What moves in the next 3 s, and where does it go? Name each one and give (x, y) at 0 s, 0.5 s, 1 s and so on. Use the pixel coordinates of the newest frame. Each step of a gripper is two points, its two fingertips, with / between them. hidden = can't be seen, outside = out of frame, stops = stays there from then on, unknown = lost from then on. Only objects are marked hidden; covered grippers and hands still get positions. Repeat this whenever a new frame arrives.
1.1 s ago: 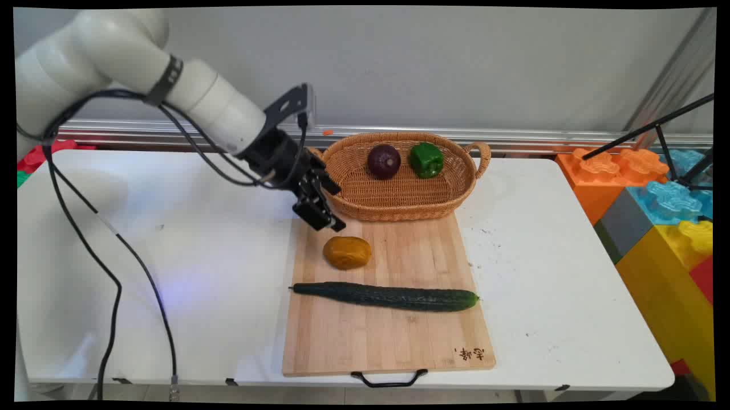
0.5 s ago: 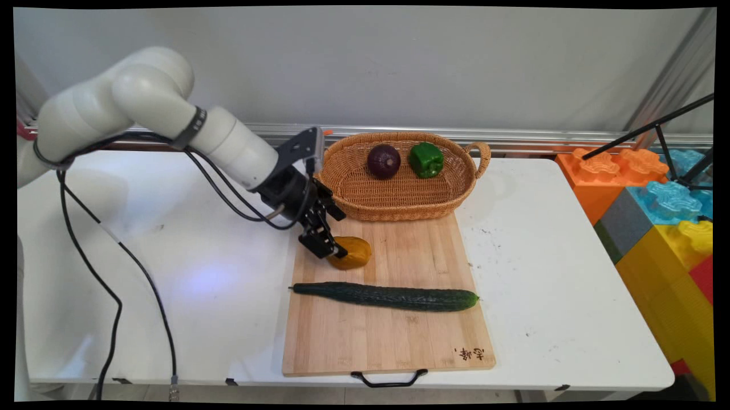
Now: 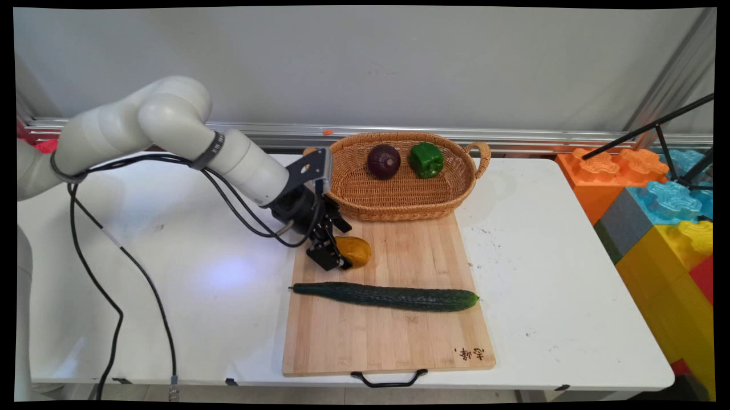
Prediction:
yellow-brown potato: (347, 253) (348, 250) (356, 235) (354, 181) (351, 126) (339, 141) (343, 166)
black robot gripper: (348, 266)/(348, 229) (355, 263)/(353, 237) (363, 251)/(360, 224) (362, 195)/(359, 172) (360, 140)/(357, 120) (348, 152)/(346, 134) (355, 163)/(351, 143)

